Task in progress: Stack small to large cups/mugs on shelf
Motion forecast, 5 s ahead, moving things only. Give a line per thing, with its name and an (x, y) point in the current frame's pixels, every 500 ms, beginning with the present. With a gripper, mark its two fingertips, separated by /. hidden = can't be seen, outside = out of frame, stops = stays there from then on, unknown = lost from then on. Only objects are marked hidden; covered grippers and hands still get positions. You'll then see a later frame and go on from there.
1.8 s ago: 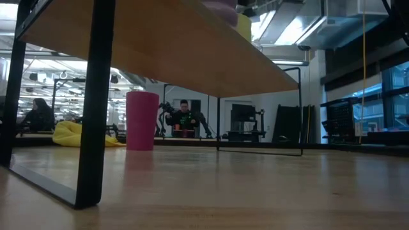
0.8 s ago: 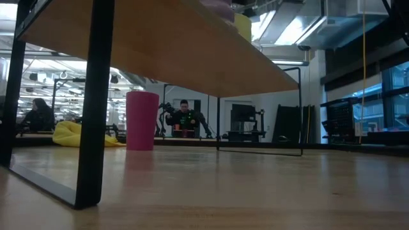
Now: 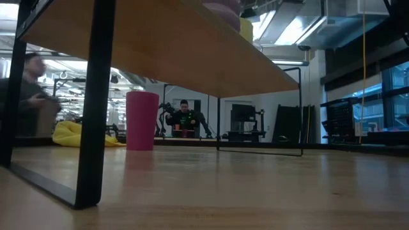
pink plastic cup: (141, 121) (141, 121) (141, 121) (141, 121) (141, 121) (141, 121) (141, 121) (141, 121) (134, 119) (125, 79) hidden
left gripper: outside outside outside outside (127, 91)/(129, 88) (133, 85)/(137, 83) (131, 94)/(135, 92) (130, 103)/(134, 101) (128, 105)/(130, 102) (121, 63)/(124, 61) outside

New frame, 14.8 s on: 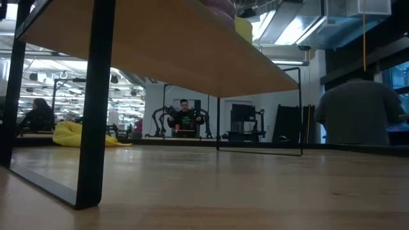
left gripper: outside outside outside outside outside outside outside outside (99, 89)/(97, 86) (107, 92)/(104, 89) (111, 93)/(109, 90)
right gripper: outside outside (314, 15)/(321, 15) (313, 13)/(323, 10) (311, 12)/(325, 5) (310, 11)/(327, 0) (308, 15)/(323, 2) (307, 19)/(318, 4) (305, 23)/(314, 7) (304, 46)/(313, 33) (303, 78)/(313, 67)

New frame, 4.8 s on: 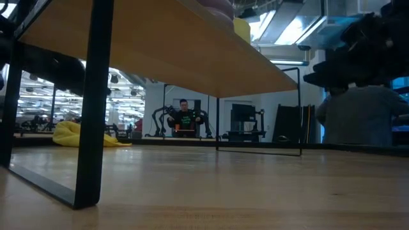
right gripper: (303, 78)/(313, 67) (303, 77)/(313, 67) (303, 77)/(313, 67) (303, 77)/(313, 67) (303, 77)/(313, 67) (300, 67)/(310, 53) (296, 29)/(303, 4) outside outside (347, 37)/(352, 37) (334, 52)/(338, 50)

